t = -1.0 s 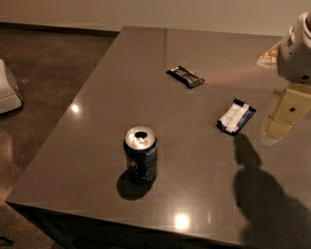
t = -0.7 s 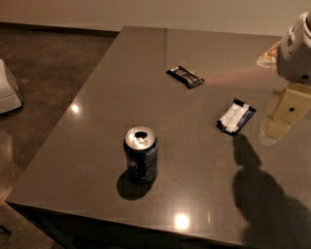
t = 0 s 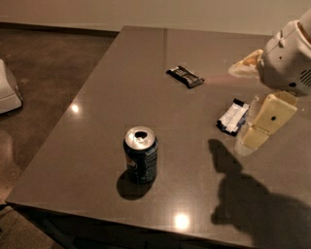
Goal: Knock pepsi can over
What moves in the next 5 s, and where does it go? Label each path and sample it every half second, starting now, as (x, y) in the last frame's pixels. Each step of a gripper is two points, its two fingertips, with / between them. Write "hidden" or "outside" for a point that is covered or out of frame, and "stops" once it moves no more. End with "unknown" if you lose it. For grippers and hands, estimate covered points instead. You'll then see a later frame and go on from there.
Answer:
blue pepsi can: (141, 155) (141, 155) (141, 155) (141, 155) (142, 155) (144, 149) (149, 129) (153, 116) (156, 109) (158, 112) (150, 122)
robot gripper: (229, 71)/(241, 152) (184, 88)/(189, 170) (159, 102)/(160, 184) (144, 115)/(141, 194) (138, 125)/(131, 184) (137, 124)/(129, 163) (139, 104)/(134, 139) (142, 96)/(139, 128) (147, 93)/(147, 125) (151, 97)/(150, 128) (154, 100)/(153, 142)

